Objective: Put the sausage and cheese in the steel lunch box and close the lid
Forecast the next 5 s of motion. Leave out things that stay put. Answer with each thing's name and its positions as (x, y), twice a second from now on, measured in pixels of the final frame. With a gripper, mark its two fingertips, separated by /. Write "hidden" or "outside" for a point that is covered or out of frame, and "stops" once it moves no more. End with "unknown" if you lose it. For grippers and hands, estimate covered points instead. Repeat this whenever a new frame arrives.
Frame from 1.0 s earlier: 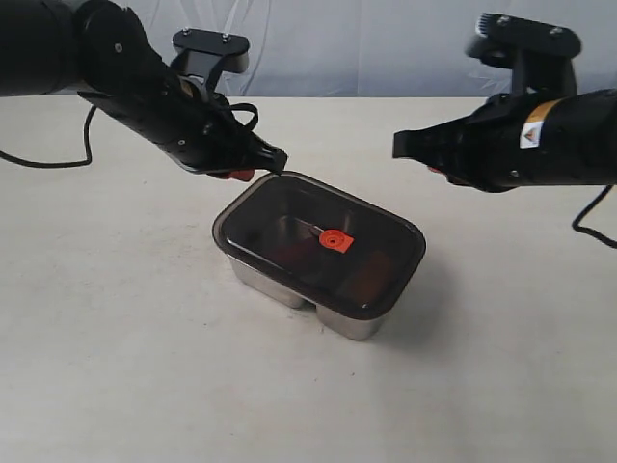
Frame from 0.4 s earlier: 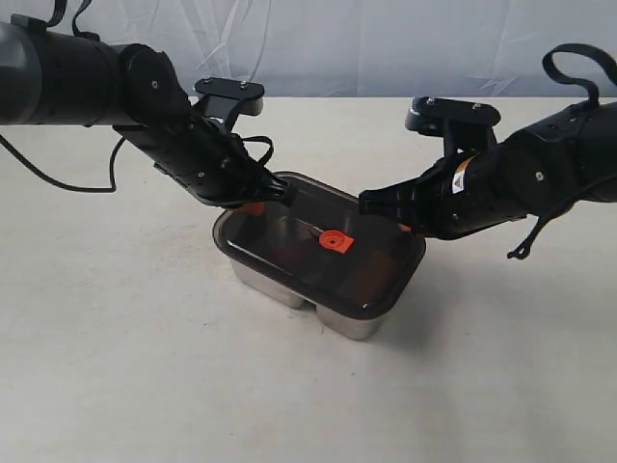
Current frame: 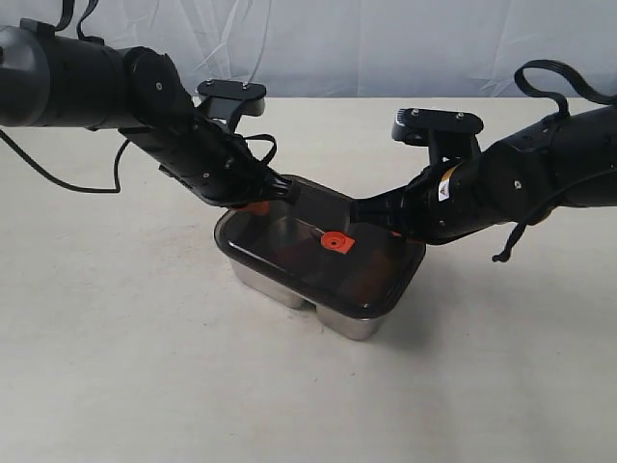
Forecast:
robot's left gripper: (266, 211)/(267, 211) (266, 218)/(266, 218) (270, 221)/(271, 221) (274, 219)/(275, 219) (218, 40)/(219, 40) (137, 187)/(137, 187) (134, 209)/(135, 209) (134, 210)/(134, 210) (134, 210)/(134, 210) (133, 209)/(134, 209) (11, 192)/(12, 192)
robot's right gripper: (394, 233)/(394, 233) (393, 233)/(393, 233) (393, 233)/(393, 233) (379, 247)/(379, 247) (483, 173)/(484, 173) (512, 257)/(512, 256) outside outside outside outside outside

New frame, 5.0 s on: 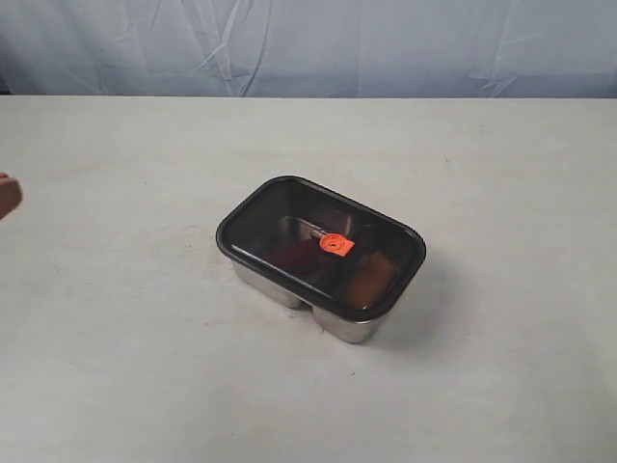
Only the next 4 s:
robot's left gripper: (11, 192)/(12, 192) outside outside outside outside stops

